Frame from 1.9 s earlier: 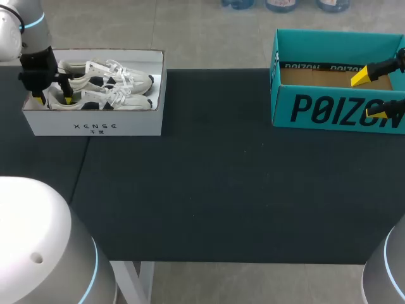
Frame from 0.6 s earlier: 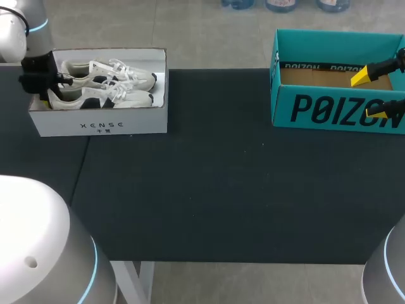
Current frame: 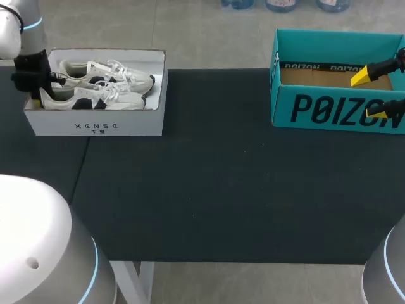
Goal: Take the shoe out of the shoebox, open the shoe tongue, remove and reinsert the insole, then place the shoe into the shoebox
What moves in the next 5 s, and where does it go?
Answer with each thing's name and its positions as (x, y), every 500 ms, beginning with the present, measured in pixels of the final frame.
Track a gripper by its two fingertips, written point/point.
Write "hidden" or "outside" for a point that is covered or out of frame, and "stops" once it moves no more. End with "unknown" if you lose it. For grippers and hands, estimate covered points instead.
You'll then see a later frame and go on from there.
white sneaker with black logo: (93, 101) (97, 85) (96, 72) (103, 73) (115, 79) (153, 103) (186, 128) (198, 148) (210, 159) (215, 168) (216, 169)
black insole: hidden hidden hidden hidden hidden hidden hidden (201, 157) (211, 164) (216, 173) (216, 173)
robot's left gripper: (49, 107)/(44, 107) (52, 94)/(48, 94) (50, 77)/(46, 77) (55, 75)/(50, 76) (63, 81)/(58, 81) (97, 106)/(92, 106) (134, 135)/(128, 135) (146, 146)/(141, 146) (158, 155)/(153, 154) (163, 170)/(159, 170) (177, 164)/(159, 164)

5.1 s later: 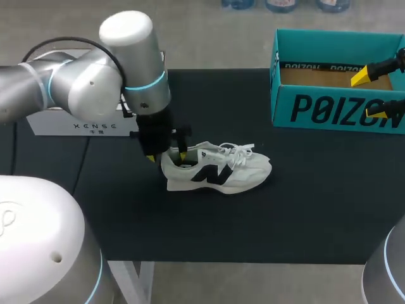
robot's left gripper: (180, 158)/(158, 161) (175, 140)/(146, 156) (168, 133)/(146, 158) (157, 132)/(142, 162) (158, 132)/(151, 162) (151, 147)/(147, 175) (153, 156)/(154, 181) (157, 157)/(158, 182) (169, 159)/(169, 183) (175, 160)/(175, 183) (176, 162)/(175, 183)

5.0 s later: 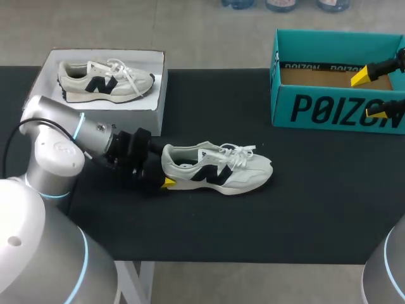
robot's right gripper: (351, 85)/(364, 112) (341, 84)/(356, 109) (265, 81)/(297, 93) (229, 103)/(266, 111) (226, 105)/(262, 114) (202, 123)/(236, 132) (183, 145)/(217, 143) (189, 155)/(220, 151) (199, 157)/(228, 152) (210, 150)/(228, 148) (224, 144)/(225, 144)

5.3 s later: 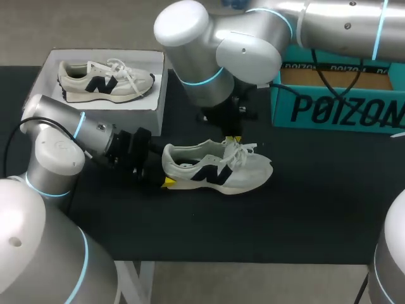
robot's right gripper: (235, 140)/(236, 140) (251, 146)/(252, 146) (249, 154)/(263, 155) (229, 125)/(260, 128) (208, 122)/(243, 116) (207, 130)/(235, 112) (202, 136)/(209, 123) (204, 133)/(204, 132) (200, 142)/(200, 142) (204, 155)/(204, 155) (208, 164)/(208, 164)

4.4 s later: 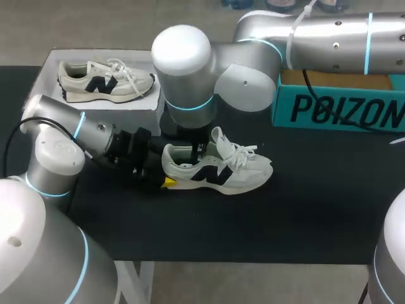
black insole: (218, 173) (218, 173) (218, 173) (218, 173) (218, 173) (218, 173) (218, 173) (218, 172) (217, 164) (209, 153) (204, 122)
robot's right gripper: (203, 153)/(203, 153) (208, 161)/(208, 161) (206, 169)/(206, 169) (204, 156)/(204, 156) (211, 164)/(211, 163) (209, 171)/(211, 161) (209, 176)/(211, 168) (210, 171)/(211, 171) (213, 155)/(213, 154) (207, 142)/(207, 142) (187, 116)/(188, 115)

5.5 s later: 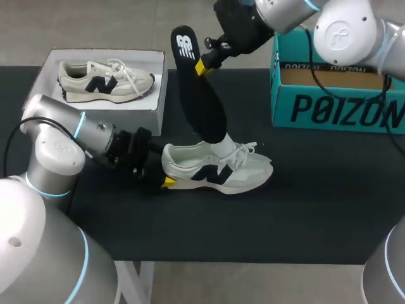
black insole: (199, 87) (207, 87) (209, 74) (235, 81) (251, 93) (264, 100) (274, 106) stops
robot's right gripper: (198, 72)/(198, 72) (206, 74)/(206, 74) (212, 62)/(213, 62) (242, 70)/(242, 70) (260, 81)/(261, 80) (276, 95)/(277, 95) (283, 96)/(283, 96) stops

